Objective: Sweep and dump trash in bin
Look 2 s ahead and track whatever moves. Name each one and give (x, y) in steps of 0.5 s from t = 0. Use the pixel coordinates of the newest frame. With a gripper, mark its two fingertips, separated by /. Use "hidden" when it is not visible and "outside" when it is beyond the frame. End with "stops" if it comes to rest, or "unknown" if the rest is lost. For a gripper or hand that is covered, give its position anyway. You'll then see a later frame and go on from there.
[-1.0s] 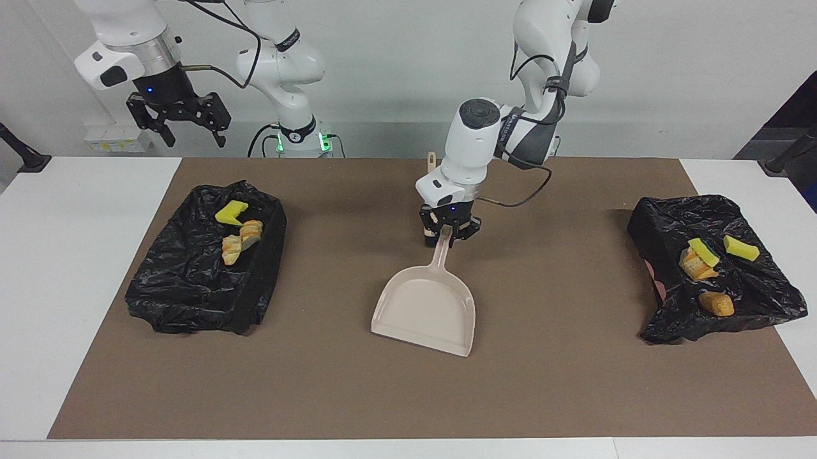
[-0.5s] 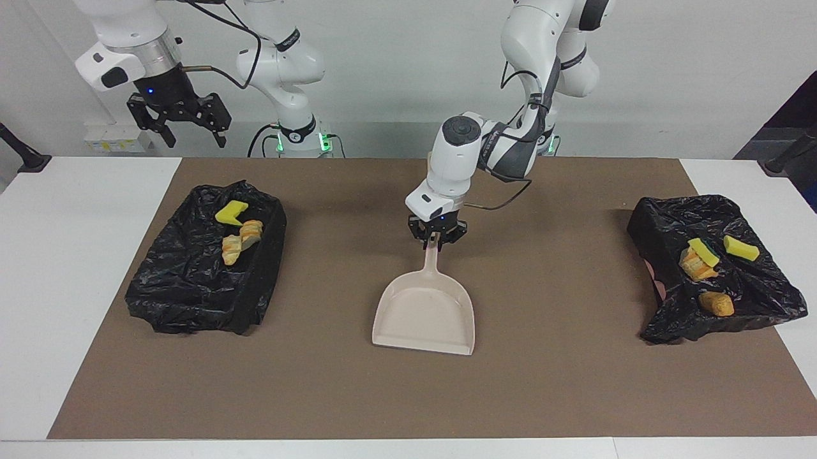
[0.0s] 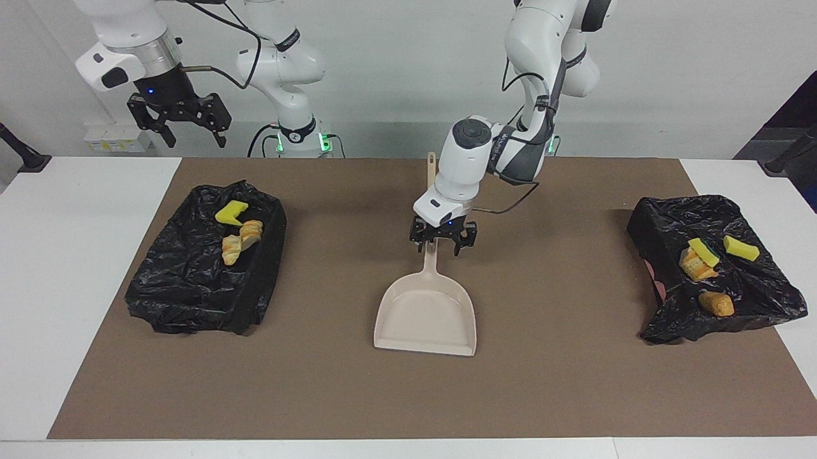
robot's left gripper: (422, 251)/(454, 254) (473, 264)/(510, 267) (538, 248)/(579, 253) (613, 230)/(654, 230) (634, 193)/(674, 191)

